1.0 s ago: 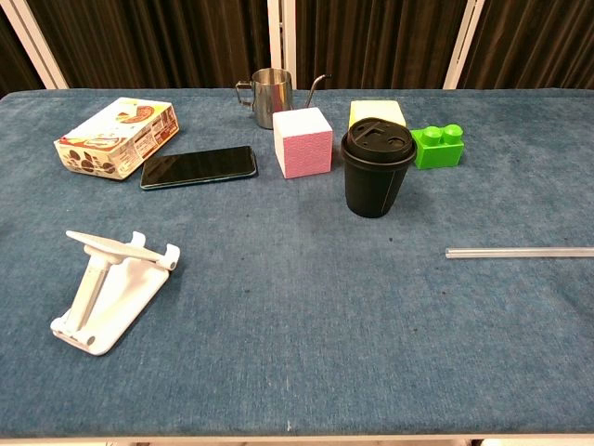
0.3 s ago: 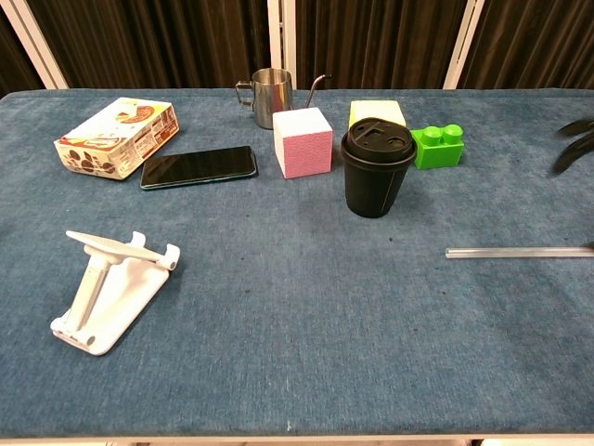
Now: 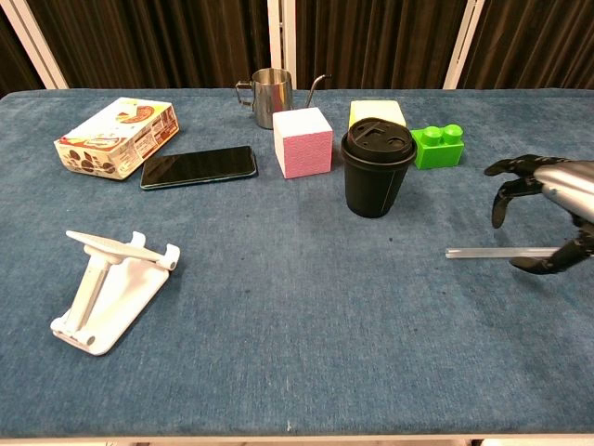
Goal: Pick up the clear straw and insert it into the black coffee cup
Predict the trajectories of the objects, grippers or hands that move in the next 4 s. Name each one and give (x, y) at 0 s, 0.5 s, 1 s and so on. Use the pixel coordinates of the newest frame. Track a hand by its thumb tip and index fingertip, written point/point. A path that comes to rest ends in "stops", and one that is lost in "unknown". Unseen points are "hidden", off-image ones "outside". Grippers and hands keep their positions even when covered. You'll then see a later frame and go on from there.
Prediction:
clear straw: (524, 253) (524, 253) (525, 254) (513, 147) (443, 29) (384, 54) (388, 64) (388, 85) (401, 134)
right robot hand: (510, 262)/(497, 226) (498, 263)/(491, 242) (497, 259)/(497, 247) (495, 135)/(497, 125) (445, 0)/(447, 0) (381, 3)/(384, 0) (383, 18)/(387, 12) (376, 36)/(378, 27) (373, 52)/(368, 33)

